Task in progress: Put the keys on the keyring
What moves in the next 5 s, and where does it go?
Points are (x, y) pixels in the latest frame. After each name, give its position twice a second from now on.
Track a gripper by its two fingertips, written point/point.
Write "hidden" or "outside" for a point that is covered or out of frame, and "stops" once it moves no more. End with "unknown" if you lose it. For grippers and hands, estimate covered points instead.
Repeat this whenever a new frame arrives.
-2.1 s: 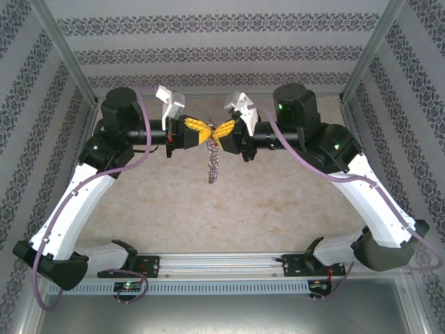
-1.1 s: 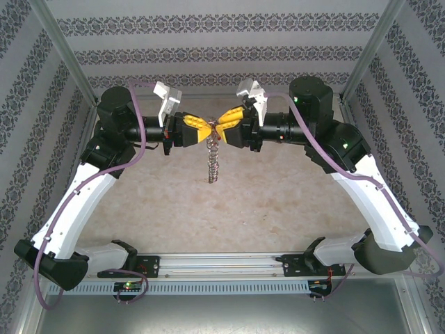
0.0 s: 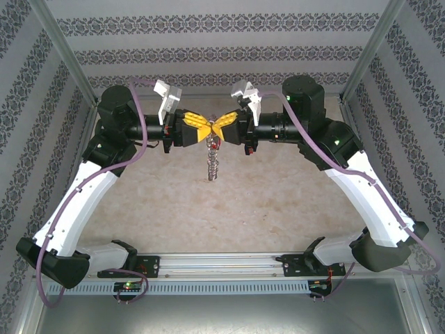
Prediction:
metal keyring plate with rings: (212, 149) (211, 151) (211, 154) (211, 156) (213, 159) (213, 159) (216, 158) (214, 155) (210, 152) stops
robot's left gripper: (210, 127)/(210, 130) (205, 123)/(205, 130) (209, 128)/(210, 133) (213, 131)/(213, 137) (213, 135)/(214, 138) (214, 136)/(214, 137) (214, 134)/(214, 134) (214, 129)/(214, 129) (215, 125)/(215, 126) (214, 121)/(214, 121) (213, 117)/(213, 118)
robot's right gripper: (214, 127)/(214, 127) (216, 131)/(216, 131) (214, 134)/(214, 133) (214, 138)/(214, 138) (215, 139)/(215, 139) (216, 140)/(216, 139) (217, 142)/(219, 136) (218, 140)/(219, 137) (216, 138)/(217, 136) (215, 137)/(218, 130) (218, 127)/(222, 120)

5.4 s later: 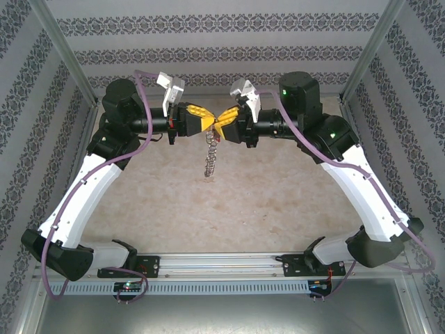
metal keyring plate with rings: (211, 148) (214, 148) (215, 148) (211, 152) (207, 155) (208, 154) (213, 157) (210, 153) (211, 144) (208, 142) (209, 141)
key with red tag: (218, 136) (220, 138) (222, 139) (221, 141) (219, 143) (218, 144) (218, 143) (216, 134) (217, 127) (217, 123) (217, 122)
robot's left gripper: (213, 118)/(213, 118) (213, 119)/(213, 119) (206, 117)/(207, 123) (207, 125)/(209, 130) (209, 126)/(211, 131) (213, 128)/(213, 132) (215, 132)/(215, 132) (213, 122)/(213, 122) (215, 117)/(215, 118) (214, 114)/(215, 114) (213, 110)/(213, 110)
robot's right gripper: (216, 127)/(217, 123) (216, 125)/(216, 125) (220, 126)/(220, 126) (217, 130)/(217, 130) (216, 133)/(216, 133) (216, 134)/(216, 134) (217, 136)/(217, 135) (218, 134)/(219, 131) (217, 131)/(218, 128) (215, 130)/(217, 127) (217, 132)/(220, 123)

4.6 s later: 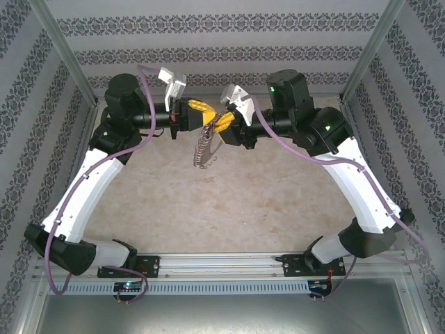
robot's right gripper: (216, 132)/(218, 127) (216, 132)/(220, 123) (215, 133)/(220, 121) (217, 132)/(222, 120) (219, 130)/(224, 119) (217, 130)/(221, 122) (217, 129)/(219, 124) (215, 128)/(217, 122) (215, 128)/(217, 124) stops

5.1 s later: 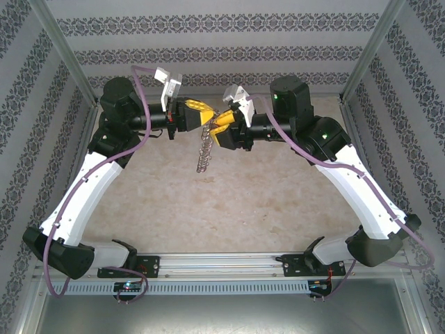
metal keyring plate with rings: (207, 142) (209, 145) (211, 147) (212, 150) (203, 148) (191, 149) (201, 163) (208, 169) (214, 175) (220, 180) (220, 180)
key with red tag: (213, 121) (216, 126) (218, 130) (219, 134) (215, 136) hidden (194, 154) (210, 158) (225, 163) (237, 167) (234, 168)
robot's left gripper: (212, 112)/(212, 112) (212, 112)/(212, 112) (211, 118)/(211, 118) (207, 124)/(208, 130) (192, 129)/(196, 135) (179, 133)/(186, 139) (174, 131)/(188, 139) (173, 117)/(188, 121) (161, 126)/(181, 125) (154, 137)/(177, 136) (149, 147)/(173, 145)
robot's right gripper: (210, 134)/(214, 126) (213, 129)/(213, 128) (217, 124)/(218, 123) (218, 127)/(218, 127) (209, 132)/(209, 131) (190, 133)/(191, 133) (200, 149)/(200, 149) (214, 157)/(214, 157) (230, 161)/(230, 161) (235, 162)/(238, 162) (246, 151)/(254, 149)

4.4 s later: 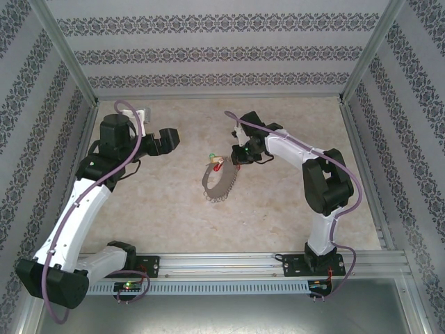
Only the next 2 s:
robot's left gripper: (154, 135)/(177, 134) (153, 143)/(177, 143) (141, 147)/(167, 148) (135, 157)/(160, 160) (132, 152)/(156, 154)
robot's right gripper: (235, 162)/(236, 162) (244, 155)/(251, 154) (262, 139)/(287, 132) (297, 160)/(322, 161) (289, 152)/(312, 153)

